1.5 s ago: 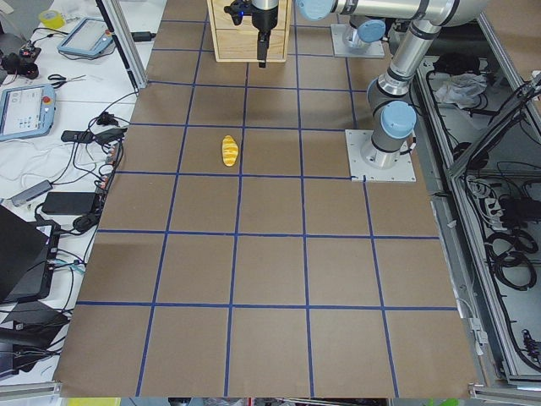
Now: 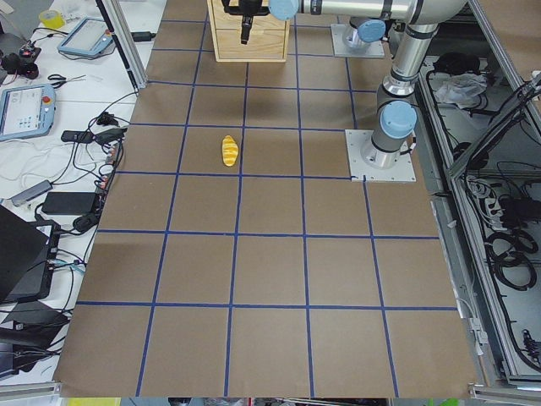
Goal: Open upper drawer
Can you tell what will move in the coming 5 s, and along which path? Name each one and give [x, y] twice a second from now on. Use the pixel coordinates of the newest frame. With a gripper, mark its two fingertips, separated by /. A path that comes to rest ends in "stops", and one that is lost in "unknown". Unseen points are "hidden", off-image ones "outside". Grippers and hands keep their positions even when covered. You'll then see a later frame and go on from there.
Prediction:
robot's left gripper: [244, 44]/[246, 26] [243, 42]/[244, 23] [243, 36]/[241, 17] [244, 32]/[242, 14] [245, 32]/[241, 13] [248, 31]/[244, 12] [248, 32]/[244, 14] [249, 34]/[245, 16] [250, 35]/[246, 18] stops

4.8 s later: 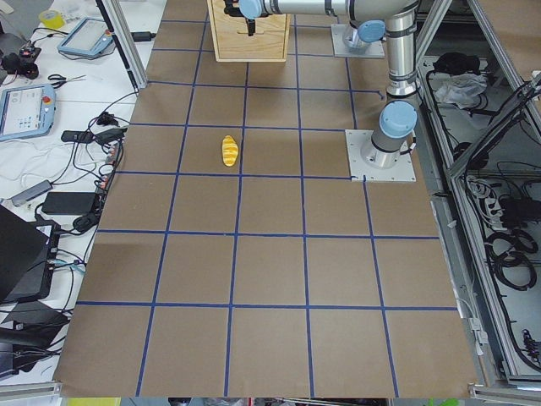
robot's left gripper: [251, 37]/[246, 20] [251, 37]/[247, 20] [250, 38]/[246, 22] [249, 39]/[245, 23] [248, 41]/[244, 25] [246, 44]/[242, 28] [245, 47]/[241, 31] stops

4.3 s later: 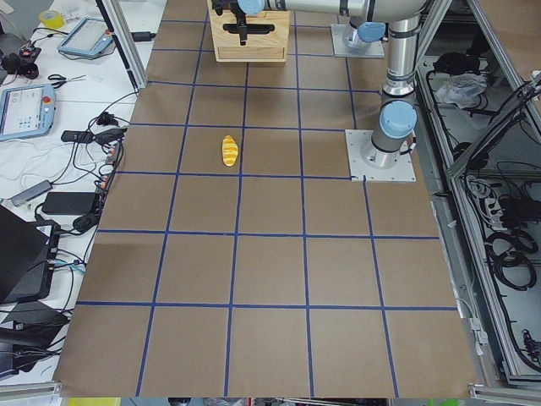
robot's left gripper: [244, 47]/[241, 31] [245, 48]/[241, 32] [245, 50]/[242, 34] [245, 51]/[242, 35] [246, 46]/[242, 29] [246, 48]/[242, 32] [246, 52]/[242, 36] [245, 55]/[241, 40] stops

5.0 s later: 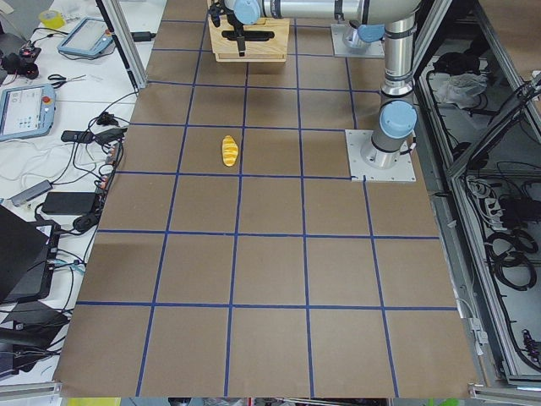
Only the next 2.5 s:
robot's left gripper: [242, 57]/[239, 42] [246, 51]/[242, 36] [250, 37]/[246, 21] [239, 37]/[239, 21] [234, 64]/[236, 47] [243, 72]/[244, 55]

